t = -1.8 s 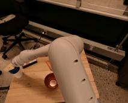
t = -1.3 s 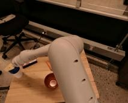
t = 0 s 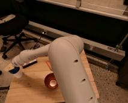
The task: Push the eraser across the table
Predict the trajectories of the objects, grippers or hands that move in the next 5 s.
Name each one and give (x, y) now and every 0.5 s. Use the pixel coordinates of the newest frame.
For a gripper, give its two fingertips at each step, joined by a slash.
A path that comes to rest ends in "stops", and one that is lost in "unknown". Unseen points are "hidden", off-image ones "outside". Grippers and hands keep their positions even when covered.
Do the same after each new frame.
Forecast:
robot's right gripper: (3, 70)/(14, 59) (3, 67)/(14, 55) (16, 57)/(21, 51) (28, 59)/(28, 58) (25, 66)/(25, 65) (26, 67)/(26, 66) (26, 65)/(26, 64) (26, 65)/(26, 64) (27, 66)/(27, 65) (27, 68)/(27, 68) (27, 66)/(27, 65)

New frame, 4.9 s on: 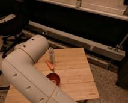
robot's right gripper: (27, 67)/(27, 67) (27, 61)/(27, 60) (27, 59)/(27, 59) (26, 59)/(26, 59) (24, 56)/(25, 55) (25, 49)/(25, 48) (28, 47)/(28, 46) (28, 49)/(28, 48) (27, 51)/(27, 51) (27, 53)/(27, 52) (28, 54)/(28, 53)

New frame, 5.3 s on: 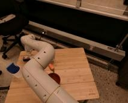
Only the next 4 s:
robot's right gripper: (28, 55)/(28, 54) (27, 58)/(27, 57) (27, 63)/(27, 62) (31, 71)/(31, 70) (31, 72)/(31, 71) (21, 64)/(21, 63) (26, 57)/(26, 56) (28, 58)/(29, 58) (32, 63)/(32, 62)

